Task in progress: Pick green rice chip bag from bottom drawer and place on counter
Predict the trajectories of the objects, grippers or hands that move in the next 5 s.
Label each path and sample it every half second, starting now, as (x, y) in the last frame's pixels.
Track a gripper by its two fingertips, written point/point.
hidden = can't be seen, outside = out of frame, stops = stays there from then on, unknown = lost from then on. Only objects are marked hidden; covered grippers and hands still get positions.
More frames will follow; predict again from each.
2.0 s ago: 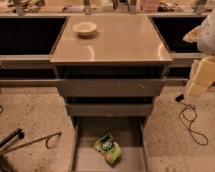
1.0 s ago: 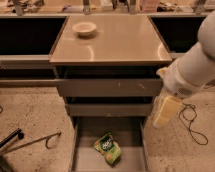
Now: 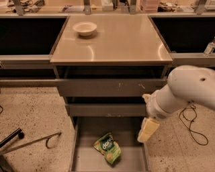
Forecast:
robot gripper: (143, 96)/(140, 141) (130, 114)/(127, 154) (124, 116)/(120, 151) (121, 116)/(115, 148) (118, 118)/(112, 149) (114, 123)/(109, 151) (115, 127)/(109, 151) (115, 129)/(109, 152) (115, 134)/(110, 156) (113, 138)/(108, 157) (112, 141)/(107, 154)

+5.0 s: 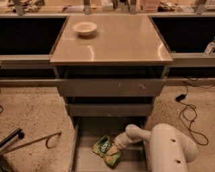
green rice chip bag: (107, 150) (108, 151) (111, 145) (109, 135) (110, 131) (111, 125) (112, 116) (112, 107) (106, 89) (97, 66) (100, 38)
robot gripper: (112, 141)/(107, 154) (110, 143)/(108, 150) (110, 138)/(110, 142) (108, 128)/(108, 132) (109, 124)/(108, 128) (109, 118)/(109, 122) (110, 107)/(110, 113) (110, 98)/(110, 104) (104, 79)/(104, 85) (95, 54)/(95, 62) (98, 26)/(98, 34)

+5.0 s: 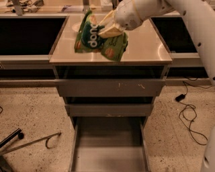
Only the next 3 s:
green rice chip bag: (100, 38) (104, 26) (107, 25) (109, 31) (112, 37) stops
robot gripper: (98, 26)/(98, 34) (103, 13)/(103, 21) (106, 13)/(105, 21) (108, 21)/(107, 28) (112, 29)/(110, 35) stops

